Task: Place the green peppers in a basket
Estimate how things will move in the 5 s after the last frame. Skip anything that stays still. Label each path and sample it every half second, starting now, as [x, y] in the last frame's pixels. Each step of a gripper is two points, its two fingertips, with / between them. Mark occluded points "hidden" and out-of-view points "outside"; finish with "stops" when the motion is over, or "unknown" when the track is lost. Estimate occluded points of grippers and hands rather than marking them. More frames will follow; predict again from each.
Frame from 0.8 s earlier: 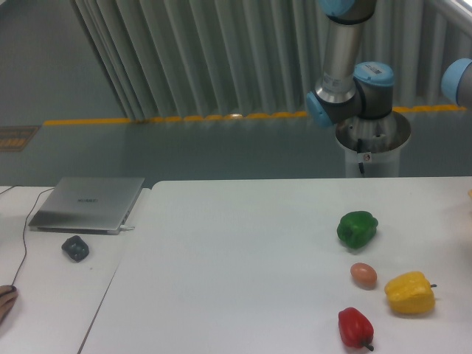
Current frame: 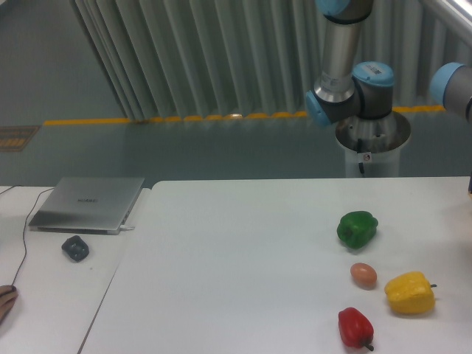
green bell pepper: [357, 229] [357, 229] [357, 229] [357, 229] [357, 229] [357, 229] [357, 229] [357, 229] [360, 232] [373, 229] [415, 224]
gripper: outside outside/[462, 224] [448, 248]/[411, 225] [392, 240]/[365, 213] [379, 238]/[355, 211] [375, 239]/[354, 211] [371, 236]/[351, 208] [369, 236]/[350, 209] [368, 236]/[355, 217] [379, 229]/[370, 218] [429, 219]/[419, 207]

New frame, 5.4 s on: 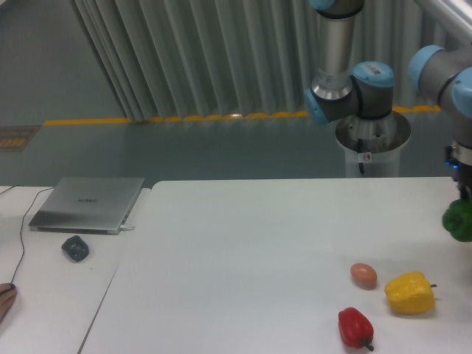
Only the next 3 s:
gripper: outside/[471, 208] outside outside outside outside outside outside

